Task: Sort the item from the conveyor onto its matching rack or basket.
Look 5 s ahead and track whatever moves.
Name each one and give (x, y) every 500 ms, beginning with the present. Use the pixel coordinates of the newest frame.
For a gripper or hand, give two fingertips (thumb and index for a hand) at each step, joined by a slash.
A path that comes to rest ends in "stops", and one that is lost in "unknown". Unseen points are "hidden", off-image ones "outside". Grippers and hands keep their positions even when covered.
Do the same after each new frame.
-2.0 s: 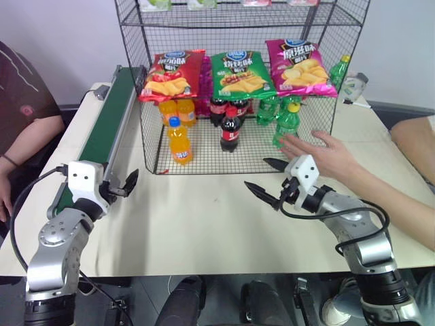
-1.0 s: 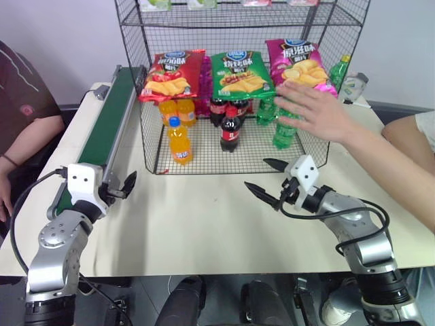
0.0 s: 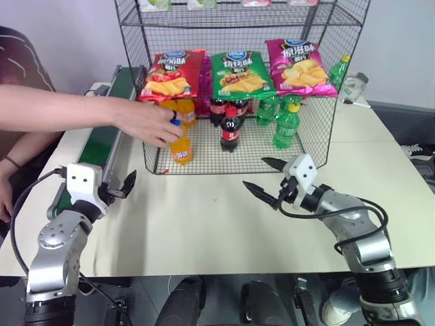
orange soda bottle with blue cap: (179, 141) (109, 109) (87, 82) (102, 71) (113, 63) (109, 70) (105, 77) (102, 83) (97, 93) (93, 101) (88, 109)
left gripper: (95, 171)/(136, 170) (95, 171)/(136, 170) (82, 170)/(123, 169) (65, 169)/(107, 167) (52, 168)/(94, 166) (55, 170)/(96, 168) (57, 171)/(98, 170) (56, 173)/(96, 171) (58, 170)/(99, 168) (59, 167)/(100, 165) (57, 166)/(97, 164)
right gripper: (242, 181)/(261, 158) (241, 181)/(260, 158) (240, 180)/(259, 157) (239, 180)/(258, 157) (238, 179)/(256, 157) (237, 181)/(256, 158) (237, 182)/(256, 160) (236, 176)/(256, 155) (236, 171)/(258, 150) (229, 175)/(249, 154) (228, 176)/(247, 155)
hand on the left: (173, 124)/(185, 119) (89, 75)/(105, 71) (55, 56)/(74, 48) (56, 57)/(73, 43) (31, 102)/(42, 83) outside outside outside outside outside outside
hand with black wristband on the left: (13, 214)/(7, 221) (13, 215)/(7, 221) (13, 217)/(6, 222) (12, 220)/(5, 223) (12, 222)/(5, 223) (13, 220)/(6, 223) (15, 217)/(7, 223) (15, 217)/(7, 224) (17, 216)/(9, 231) stops

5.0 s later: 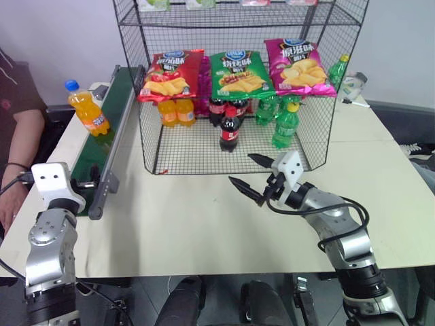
orange soda bottle with blue cap: (88, 109) (83, 118) (77, 128) (69, 143) (64, 150) (59, 156) (78, 140) (101, 120) (187, 142) (188, 135) (182, 139)
left gripper: (57, 166)/(97, 164) (56, 166)/(96, 163) (53, 163)/(93, 161) (48, 158)/(84, 153) (45, 156)/(76, 151) (42, 154)/(68, 149) (59, 138)/(87, 134) (81, 117)/(111, 115) (174, 137)/(196, 140) (178, 132)/(197, 132) (172, 137)/(190, 137)
right gripper: (228, 176)/(247, 155) (226, 177)/(245, 155) (225, 178)/(243, 155) (225, 178)/(243, 156) (224, 178)/(243, 156) (224, 178)/(242, 156) (225, 176)/(243, 154) (226, 175)/(245, 151) (238, 168)/(258, 146) stops

